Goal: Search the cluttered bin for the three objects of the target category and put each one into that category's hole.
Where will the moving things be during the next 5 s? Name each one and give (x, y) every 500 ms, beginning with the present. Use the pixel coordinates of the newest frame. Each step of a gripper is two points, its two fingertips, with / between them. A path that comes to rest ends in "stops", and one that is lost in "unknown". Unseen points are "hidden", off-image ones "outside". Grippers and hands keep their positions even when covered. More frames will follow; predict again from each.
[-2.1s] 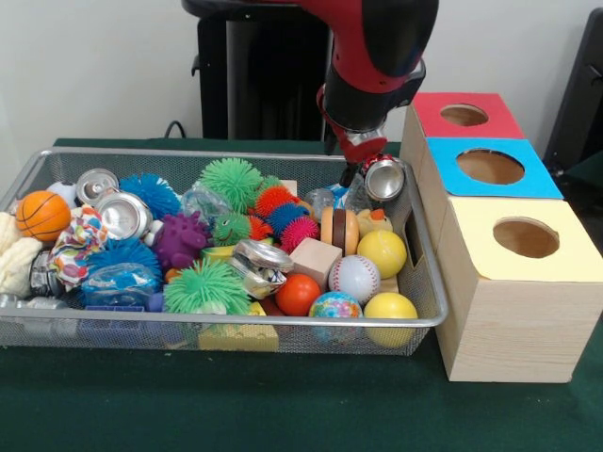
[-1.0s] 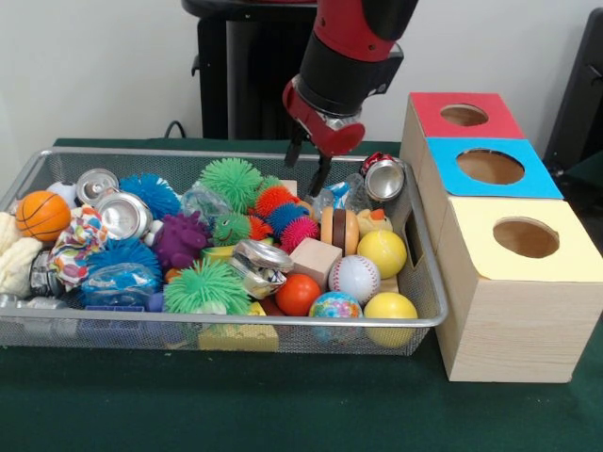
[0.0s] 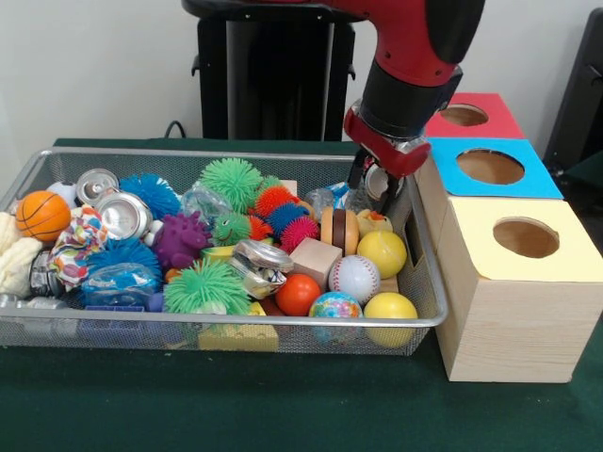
yellow plush duck: (374, 225) (374, 225) (372, 225) (371, 223) (371, 223) (372, 224) (374, 227) (374, 227) (375, 225) (378, 215) (388, 182)
gripper: (372, 204)/(351, 185) (382, 208)/(360, 190) (375, 223)/(354, 204) (372, 236)/(351, 217) (372, 237)/(351, 218) (370, 238)/(352, 222) (361, 231)/(361, 231) (361, 232)/(361, 232) (362, 232)/(362, 232) (367, 216)/(367, 216) (383, 169)/(383, 169)

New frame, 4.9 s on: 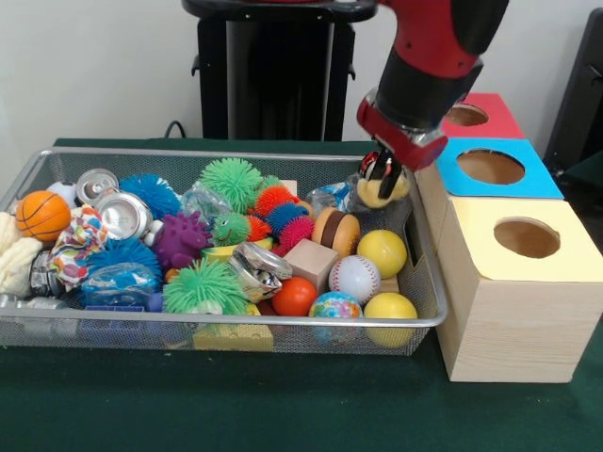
yellow plush duck: (383, 188) (412, 156) (428, 137) (463, 111) (470, 96) (446, 98) (432, 100) (446, 96) (454, 99) (450, 111) (457, 114)
gripper: (376, 181)/(376, 181) (404, 151)/(404, 151) (416, 132)/(416, 132) (458, 102)/(458, 102) (471, 87)/(471, 87) (436, 93)/(436, 93) (415, 95)/(415, 95) (439, 89)/(439, 89) (446, 95)/(446, 95) (442, 107)/(442, 107) (452, 109)/(452, 109)

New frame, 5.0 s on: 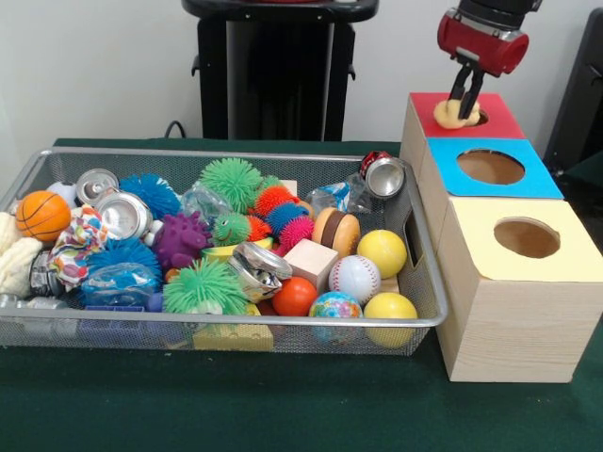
gripper: (452, 109)/(452, 109) (464, 112)/(464, 112) (456, 122)/(456, 122) (445, 126)/(445, 126) (447, 129)/(447, 129) (455, 136)/(445, 130) (461, 139)/(441, 128) (455, 135)/(449, 132) (452, 133)/(452, 133) (448, 125)/(448, 125) (453, 88)/(453, 88)

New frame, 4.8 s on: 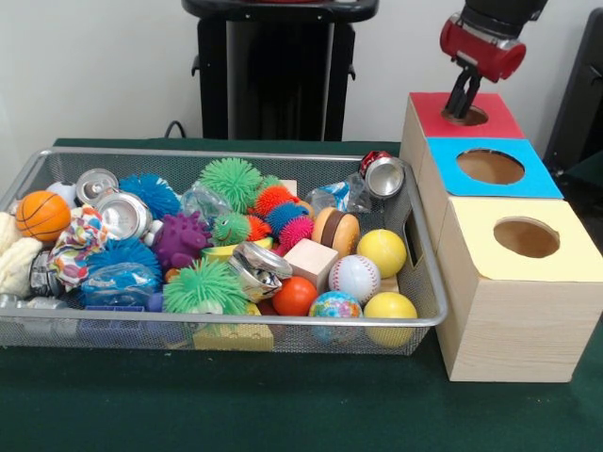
gripper: (451, 101)/(451, 101) (464, 71)/(464, 71) (437, 78)/(437, 78) (384, 95)/(384, 95) (366, 120)/(366, 120) (343, 158)/(343, 158) (319, 196)/(319, 196) (316, 207)/(316, 207) (317, 212)/(317, 212) (284, 220)/(284, 220) (237, 220)/(237, 220)

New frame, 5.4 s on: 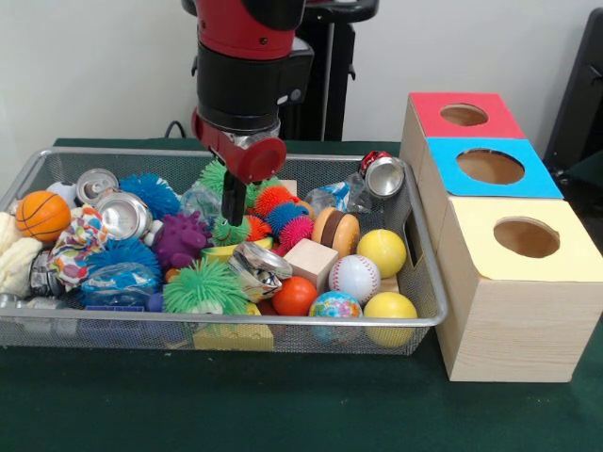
green spiky ball with eyes: (205, 295) (205, 295) (205, 295) (205, 295) (205, 295) (205, 295) (204, 298) (203, 304) (207, 307) (225, 306) (256, 306)
crushed silver can: (259, 270) (259, 270) (259, 270) (259, 270) (259, 270) (259, 270) (258, 271) (258, 273) (262, 274) (271, 270) (279, 262)
wooden cube: (310, 264) (310, 264) (310, 264) (310, 264) (310, 264) (310, 264) (310, 264) (312, 263) (315, 262) (320, 257) (327, 249)
toy hamburger: (335, 233) (335, 233) (335, 233) (335, 233) (335, 233) (335, 233) (335, 233) (336, 232) (337, 231) (343, 227) (347, 221)
red-orange ball: (294, 298) (294, 298) (294, 298) (294, 298) (294, 298) (294, 298) (294, 297) (296, 296) (299, 295) (309, 289) (322, 282)
white baseball: (354, 280) (354, 280) (354, 280) (354, 280) (354, 280) (354, 280) (354, 280) (354, 280) (354, 280) (357, 280) (369, 276)
yellow ball: (390, 319) (390, 319) (390, 319) (390, 319) (390, 319) (390, 319) (390, 319) (390, 319) (390, 319) (390, 319) (396, 308)
yellow toy brick: (234, 331) (234, 331) (234, 331) (234, 331) (234, 331) (234, 331) (234, 331) (236, 331) (239, 331) (254, 331) (281, 334)
gripper: (227, 217)/(227, 217) (243, 221)/(243, 221) (246, 225)/(246, 225) (230, 226)/(230, 226) (207, 235)/(207, 235) (196, 260)/(196, 260) (188, 291)/(188, 291) (193, 308)/(193, 308) (205, 312)/(205, 312) (231, 311)/(231, 311) (269, 305)/(269, 305)

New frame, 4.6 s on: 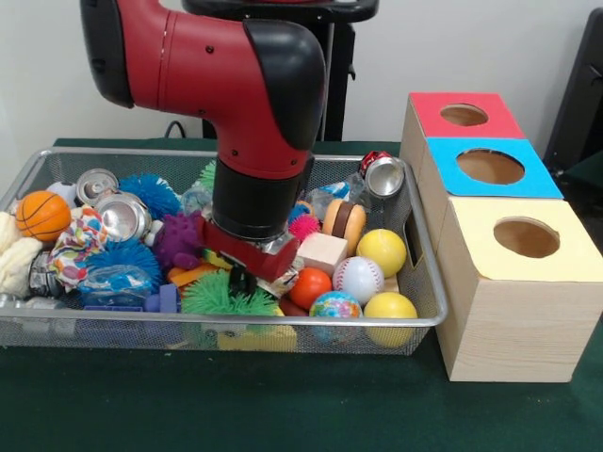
green spiky ball with eyes: (230, 305) (263, 306) (290, 305) (298, 304) (300, 303) (298, 303) (293, 303) stops
crushed silver can: (273, 268) (280, 261) (285, 258) (286, 257) (285, 256) (283, 254) (279, 254) stops
wooden cube: (321, 256) (328, 248) (330, 245) (331, 245) (331, 245) (329, 245) stops
red-orange ball: (310, 288) (325, 281) hidden hidden hidden (343, 269) (340, 271) stops
globe ball: (335, 317) (342, 306) (354, 291) (358, 287) (359, 285) (358, 279) (353, 286) (350, 293) stops
white baseball: (358, 281) (371, 275) (383, 277) (385, 277) (385, 277) (385, 278) (383, 284) stops
yellow ball: (390, 319) (398, 305) (405, 299) (408, 296) (408, 296) (408, 295) (406, 299) stops
yellow toy brick: (257, 331) (287, 334) (319, 336) stops
gripper: (232, 311)/(232, 311) (271, 305)/(271, 305) (307, 304)/(307, 304) (316, 297)/(316, 297) (317, 293)/(317, 293) (315, 286)/(315, 286) (307, 260)/(307, 260) (275, 235)/(275, 235) (212, 220)/(212, 220) (166, 214)/(166, 214) (141, 218)/(141, 218)

